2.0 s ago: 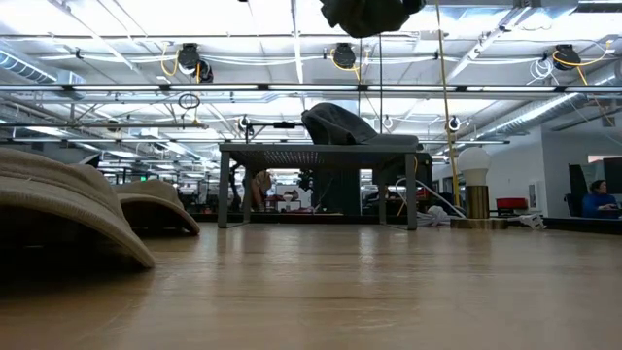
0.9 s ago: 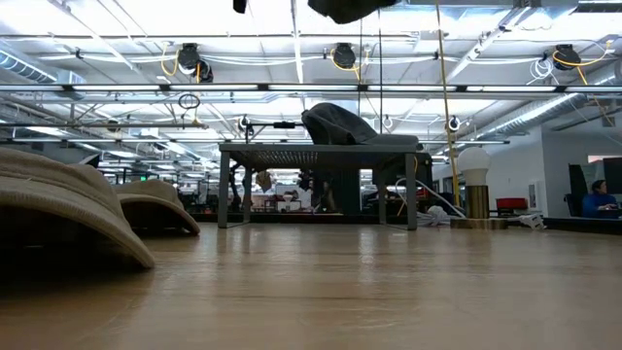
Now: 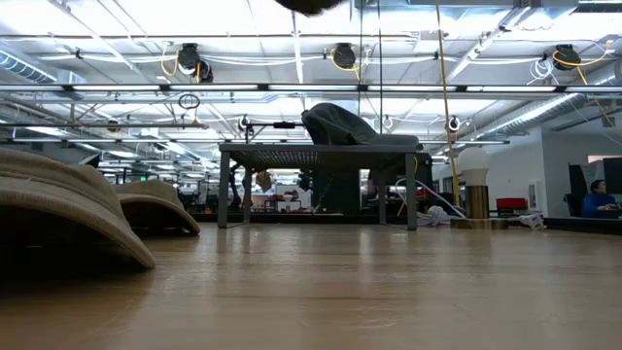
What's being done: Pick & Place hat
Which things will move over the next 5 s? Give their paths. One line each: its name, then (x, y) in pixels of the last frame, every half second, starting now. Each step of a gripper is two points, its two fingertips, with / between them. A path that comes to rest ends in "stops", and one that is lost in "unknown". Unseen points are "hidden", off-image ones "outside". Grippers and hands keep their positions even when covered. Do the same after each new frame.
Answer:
dark gray baseball cap: (309, 4) hidden hidden hidden hidden hidden (314, 4) (331, 7) (327, 7) (316, 6) (303, 4)

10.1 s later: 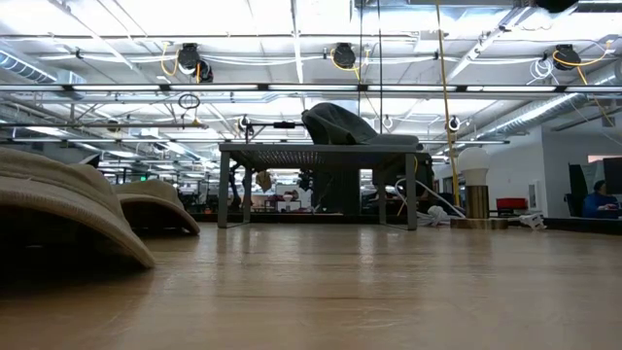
dark gray baseball cap: hidden hidden hidden (370, 13) (374, 47) (364, 83) (350, 105) (349, 114) stops
robot's right gripper: outside outside outside outside (419, 40)/(419, 40) (402, 70)/(402, 70) (386, 103)/(386, 103) (388, 100)/(392, 116) (405, 105)/(412, 120) (407, 37)/(409, 56) outside

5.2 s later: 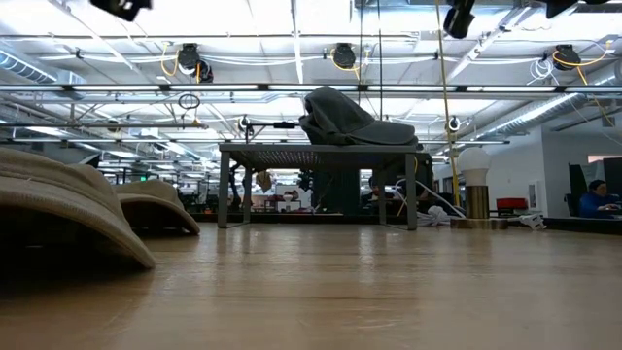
tan baseball cap: (146, 206) (146, 206) (146, 206) (146, 206) (146, 206) (146, 206) (146, 206) (146, 206) (149, 206) (155, 201) (174, 162)
robot's left gripper: (150, 9)/outside (111, 16)/outside (100, 21)/(134, 7) (154, 42)/(181, 28) (178, 146)/(202, 159) (145, 176)/(167, 199) (125, 183)/(138, 208) (129, 186)/(140, 213) (142, 192)/(143, 193) (145, 190)/(146, 191) (162, 108)/(162, 108)

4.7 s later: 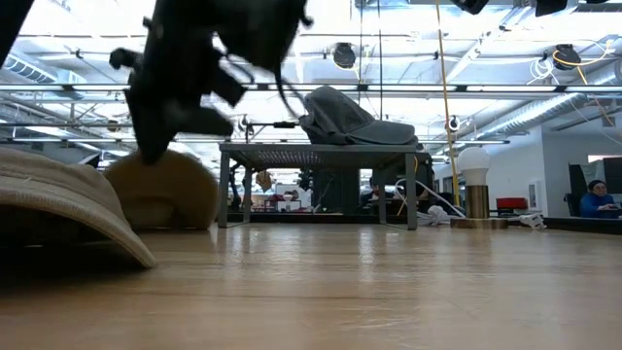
tan baseball cap: (159, 192) (184, 142) (175, 89) hidden hidden hidden hidden hidden hidden hidden hidden
robot's left gripper: (154, 164)/(154, 165) (154, 70)/(154, 70) outside outside outside outside outside outside outside outside outside

